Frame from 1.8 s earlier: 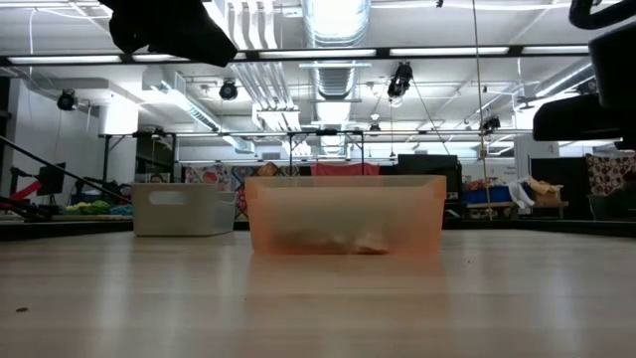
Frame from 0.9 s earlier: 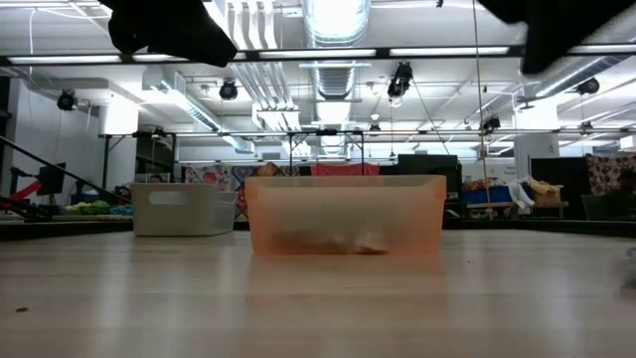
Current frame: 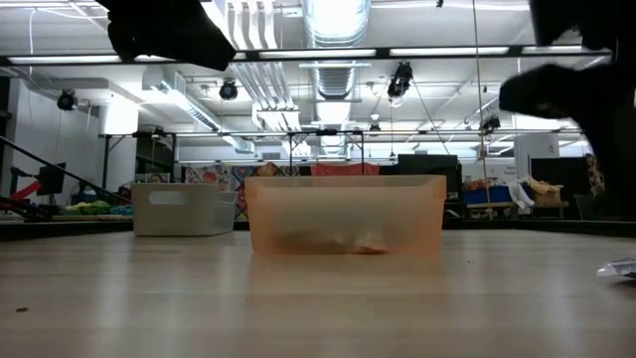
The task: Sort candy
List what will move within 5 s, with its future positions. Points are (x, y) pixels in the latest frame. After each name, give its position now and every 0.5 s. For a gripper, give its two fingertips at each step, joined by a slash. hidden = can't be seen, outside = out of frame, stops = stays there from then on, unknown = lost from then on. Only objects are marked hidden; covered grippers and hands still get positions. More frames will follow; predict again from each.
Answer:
silver and brown candy packet: (628, 268) (629, 271) (606, 234) (395, 227) (305, 234) (302, 240) stops
robot's left gripper: (225, 64)/(231, 56) (225, 63)/(231, 56) (225, 64)/(231, 56) (227, 32)/(231, 20) (122, 5)/outside outside outside outside outside (117, 81)/(117, 80) outside
robot's right gripper: outside outside (626, 232)/(626, 232) (376, 70)/(376, 70) (347, 129)/(347, 129) (370, 102)/(370, 102) (371, 98)/(371, 98) (376, 93)/(375, 93) (376, 93)/(376, 94) (374, 71)/(373, 71) outside

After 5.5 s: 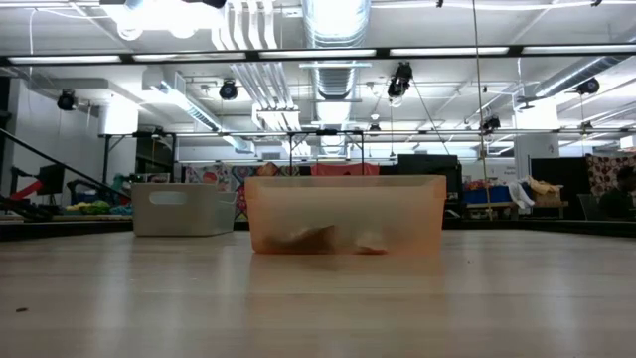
red candy packet: hidden hidden hidden (358, 42) (358, 140) hidden hidden hidden hidden hidden hidden
robot's left gripper: outside outside outside outside (230, 48)/(231, 29) (194, 88)/(193, 68) outside outside outside outside outside
robot's right gripper: outside outside outside (333, 39)/(332, 40) (347, 147)/(350, 147) (337, 181)/(347, 182) (349, 133)/(356, 137) (347, 90)/(352, 100) (348, 92)/(353, 103) (358, 109)/(362, 119) (366, 84)/(367, 96)

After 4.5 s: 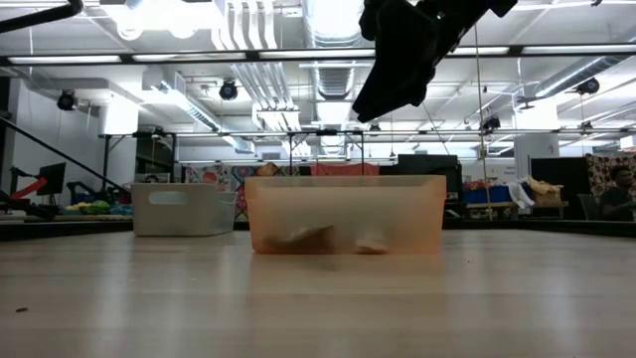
robot's left gripper: outside outside (215, 31)/(216, 31) (206, 125)/(206, 126) (203, 182)/(205, 182) (202, 186)/(205, 186) (209, 159)/(217, 158) (237, 64)/(242, 59) (236, 39)/(242, 31) (243, 57)/(249, 52) (243, 59)/(249, 54)
robot's right gripper: (358, 109)/(362, 119) (366, 84)/(367, 96) (412, 15)/(400, 39) (442, 35)/(428, 61) (435, 32)/(424, 58) (437, 29)/(429, 58) (480, 39)/(474, 70) outside outside outside outside

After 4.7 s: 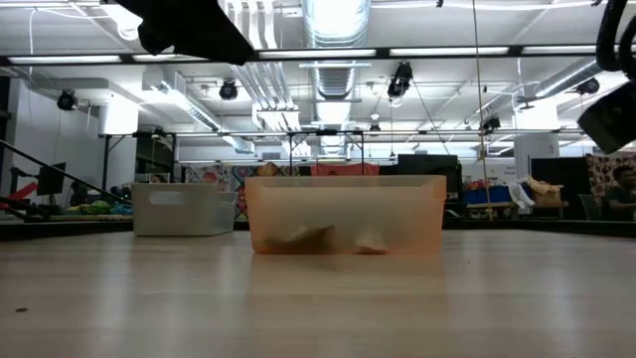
small wrapped candy: hidden hidden hidden (419, 45) (400, 152) (386, 239) stops
robot's left gripper: (243, 59)/(249, 54) (243, 60)/(250, 54) (243, 60)/(250, 54) (243, 61)/(250, 54) (248, 89)/(257, 83) (246, 85)/(255, 78) (251, 90)/(260, 82) (254, 95)/(263, 87) stops
robot's right gripper: outside outside (485, 21)/(485, 21) outside (349, 125)/(350, 126) (345, 113)/(351, 115) (446, 80)/(439, 95) outside outside outside outside

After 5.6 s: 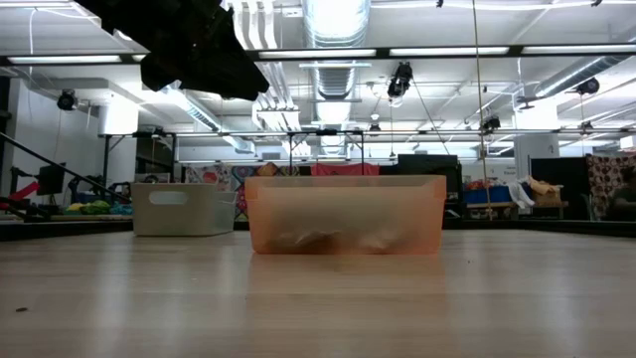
dark candy packet: hidden hidden hidden hidden hidden (507, 10) (421, 54) hidden hidden hidden hidden
robot's left gripper: (256, 94)/(264, 88) (256, 93)/(265, 87) (256, 93)/(265, 88) (257, 94)/(266, 88) (256, 93)/(265, 88) (256, 93)/(265, 88) (257, 94)/(262, 90) (253, 94)/(257, 89) outside outside (147, 20)/(138, 10)
robot's right gripper: outside outside outside outside outside outside (384, 48)/(384, 48) (353, 126)/(356, 128) (356, 127)/(363, 132) (376, 84)/(379, 88) (428, 58)/(428, 64)

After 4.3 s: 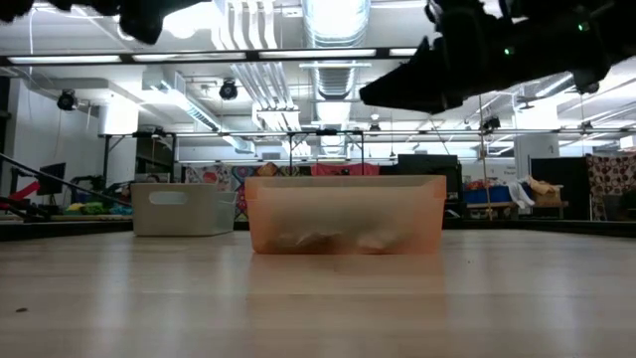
robot's left gripper: outside (172, 32)/(168, 24) (146, 35)/(140, 26) (153, 73)/(149, 67) (155, 84)/(152, 79) (156, 87)/(152, 82) stops
robot's right gripper: (360, 99)/(364, 103) (395, 62)/(397, 68) (451, 49)/(449, 56) (478, 29)/(473, 37) (485, 22)/(484, 30) (495, 44)/(487, 51) (519, 84)/(503, 90) (536, 77)/(515, 86) stops

